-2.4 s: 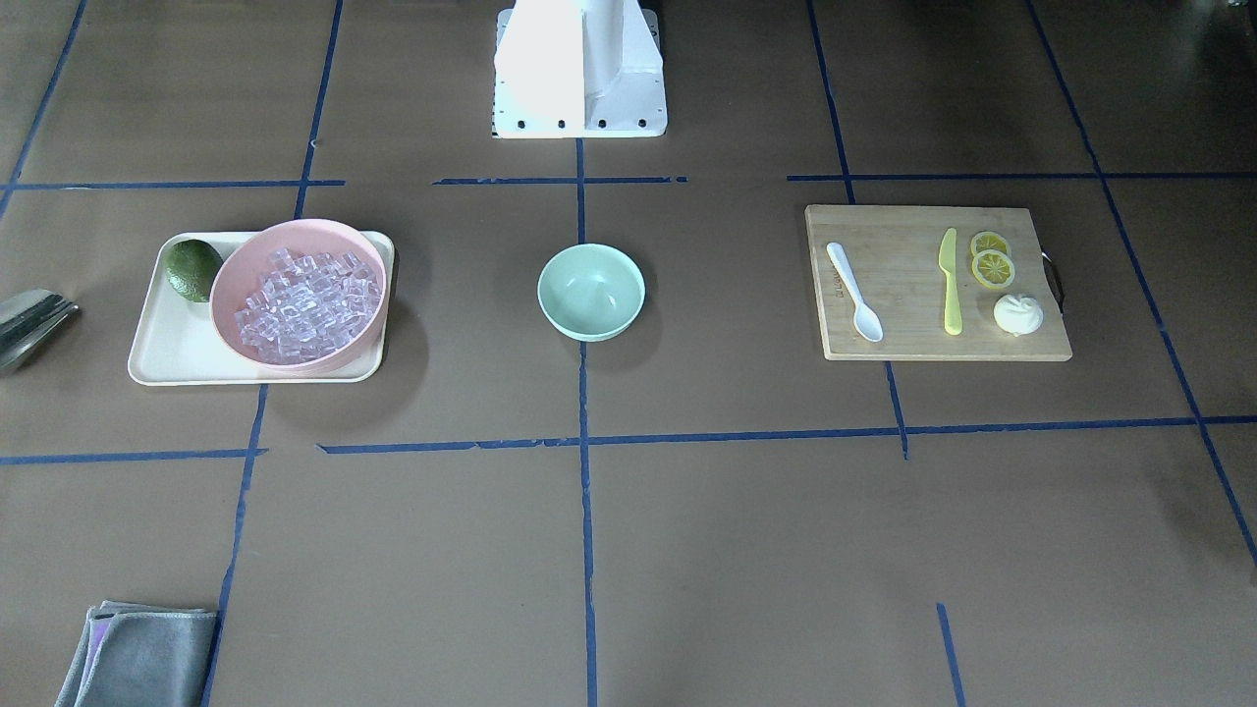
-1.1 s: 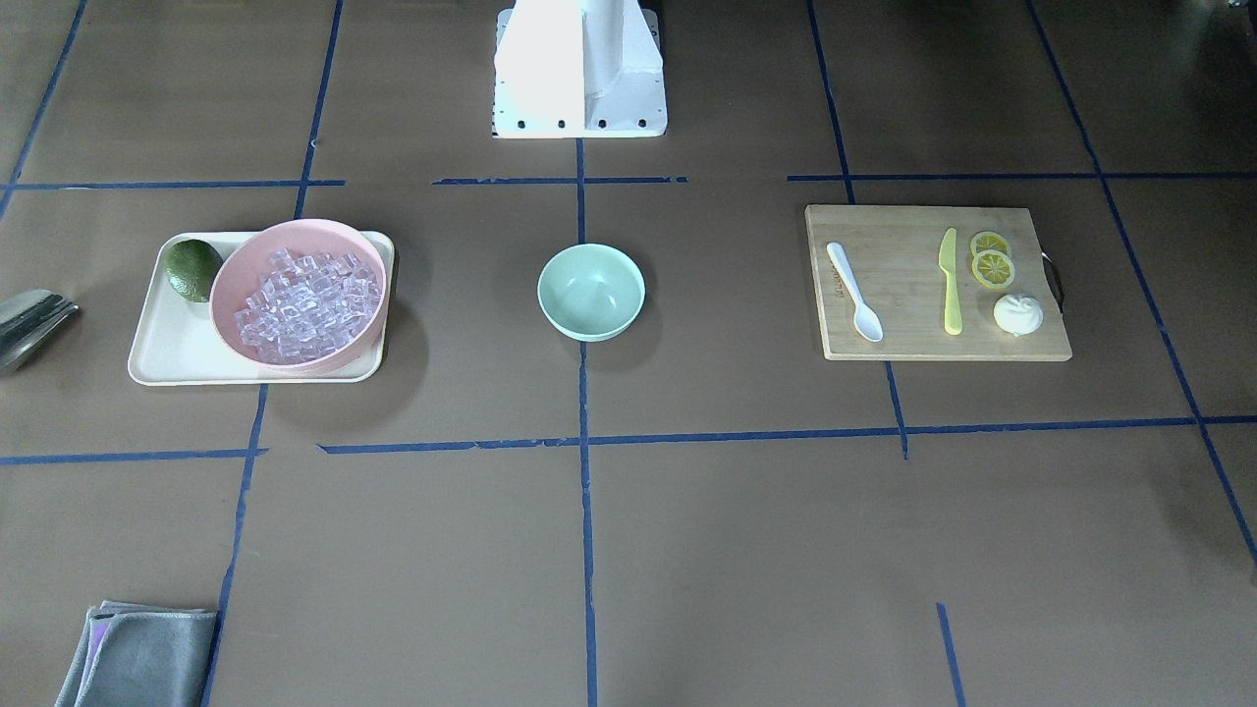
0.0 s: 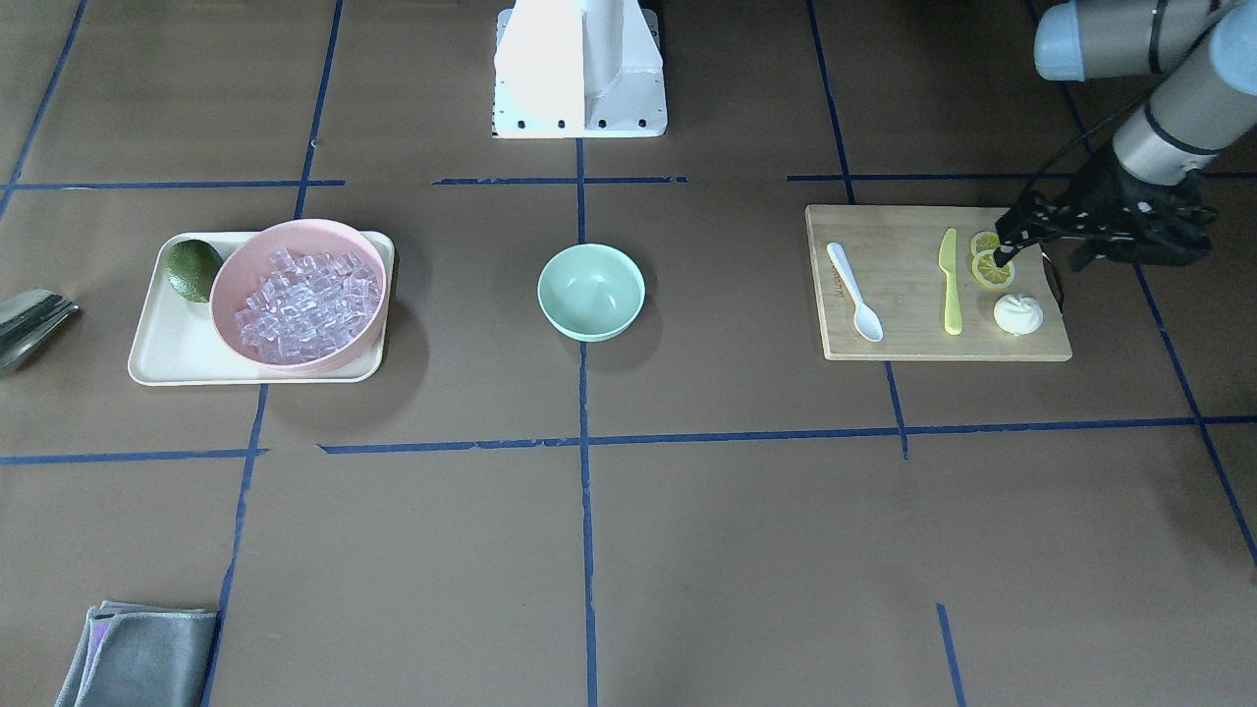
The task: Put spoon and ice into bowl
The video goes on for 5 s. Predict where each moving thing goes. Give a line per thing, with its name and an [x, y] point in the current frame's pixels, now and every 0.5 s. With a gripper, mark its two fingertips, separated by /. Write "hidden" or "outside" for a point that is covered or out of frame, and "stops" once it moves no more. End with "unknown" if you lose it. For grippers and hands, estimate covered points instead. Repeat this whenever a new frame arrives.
white plastic spoon: [854, 293] [854, 293] [854, 293] [854, 293] [854, 293] [854, 293] [853, 290] [848, 286] [732, 272] [651, 276] [604, 285]
robot's left gripper: [1073, 269]/[1002, 266] [928, 261]/[862, 263] [887, 283]/[823, 287] [881, 294]/[824, 299] [878, 297]/[830, 302] [875, 299]/[833, 303] [855, 298]/[845, 299] [835, 289]/[824, 289] [739, 284]/[727, 280] [634, 275]/[622, 270] [621, 286]/[583, 270]

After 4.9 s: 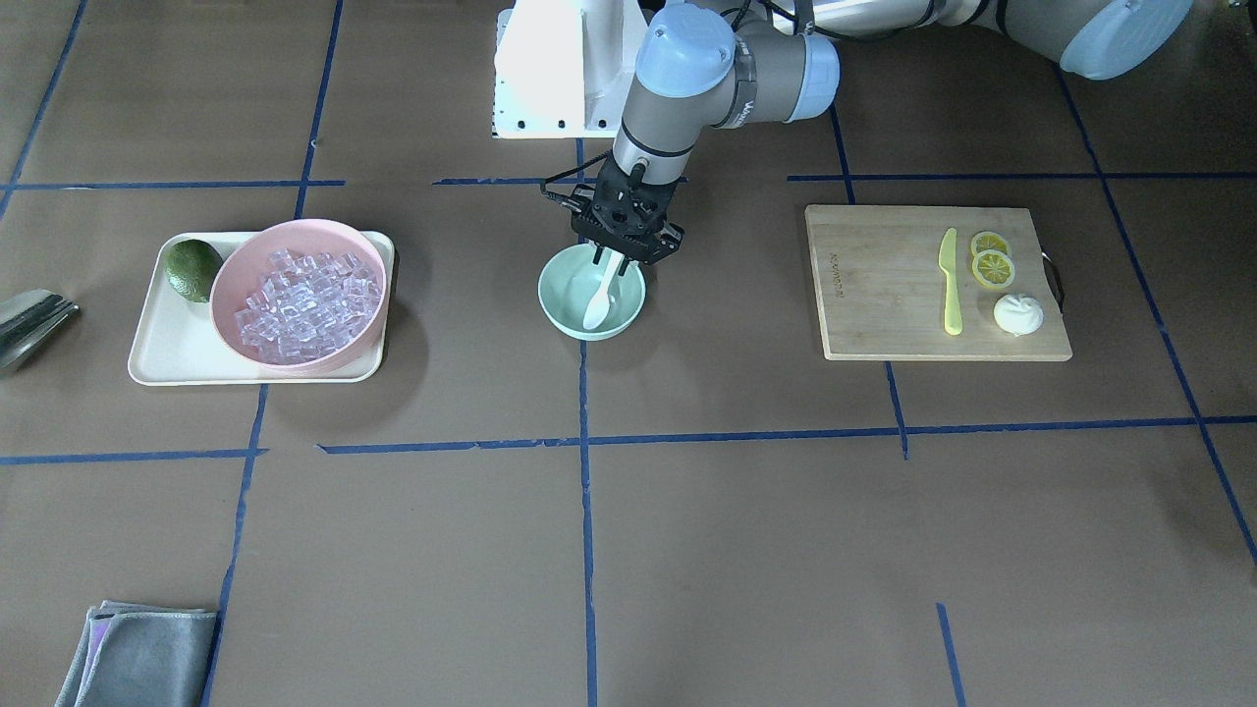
robot's left gripper: [611, 282]/[594, 275] [646, 288]/[579, 262] [749, 295]/[677, 269] [969, 316]/[887, 294] [1213, 275]/[1130, 269] outside outside stops
robot's right gripper: outside outside outside outside outside outside [148, 298]/[53, 322] [281, 305]/[197, 329] [327, 292]/[256, 322] [321, 291]/[264, 316] [321, 291]/[278, 310]

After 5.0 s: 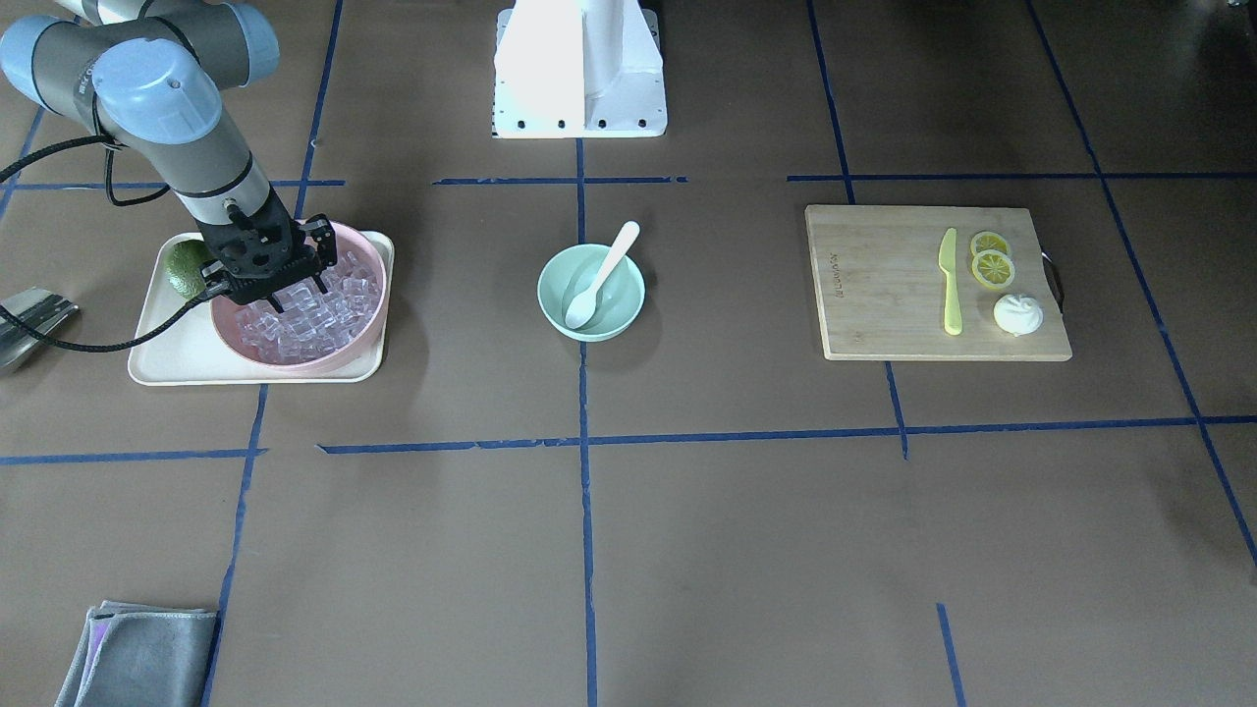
clear ice cube: [299, 298] [318, 291] [340, 285] [420, 283] [501, 282] [581, 281] [579, 289] stops
robot's right gripper: [320, 291]/[279, 309] [314, 292]/[297, 300] [354, 286]/[336, 288] [472, 269]/[455, 265] [576, 285]/[561, 280] [594, 288]/[576, 282] [618, 297]/[557, 277] [559, 353]/[485, 332] [305, 439]/[213, 429] outside outside

